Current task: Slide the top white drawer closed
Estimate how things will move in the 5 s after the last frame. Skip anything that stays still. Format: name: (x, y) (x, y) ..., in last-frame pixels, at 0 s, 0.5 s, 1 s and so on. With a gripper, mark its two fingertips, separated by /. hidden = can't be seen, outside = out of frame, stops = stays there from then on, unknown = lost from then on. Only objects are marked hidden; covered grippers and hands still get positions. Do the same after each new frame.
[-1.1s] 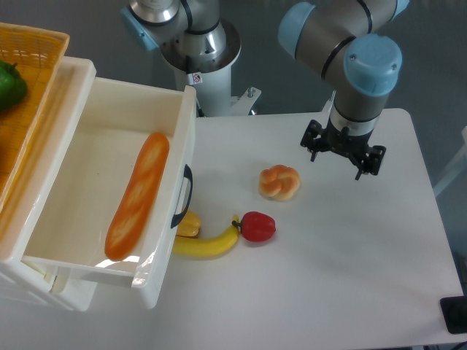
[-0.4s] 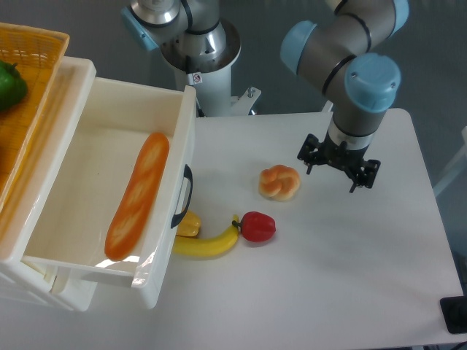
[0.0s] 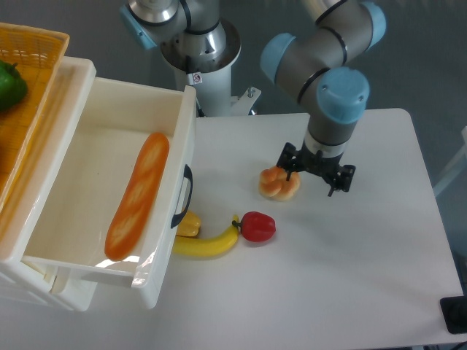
top white drawer: (113, 187) (113, 187) (113, 187) (113, 187) (112, 186) (107, 186) (99, 185) (91, 185) (77, 183) (68, 182) (60, 180)
baguette: (137, 196) (137, 196) (137, 196) (137, 196) (137, 196) (129, 195) (116, 193) (103, 191) (82, 187) (62, 184) hidden
gripper: (329, 191)/(291, 177) (288, 207)/(253, 196) (239, 205)/(239, 205) (204, 193)/(204, 193) (194, 192)/(194, 192) (191, 187)/(191, 187) (181, 186)/(181, 186) (162, 184)/(162, 184) (140, 181)/(140, 181) (118, 175)/(118, 175) (101, 172)/(101, 172)

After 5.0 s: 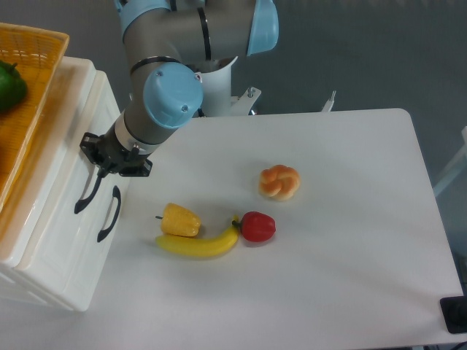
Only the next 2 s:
gripper: (101, 172)/(101, 172) (97, 173)/(97, 173) (170, 182)/(136, 171) (274, 186)/(228, 180) (334, 187)/(291, 174)

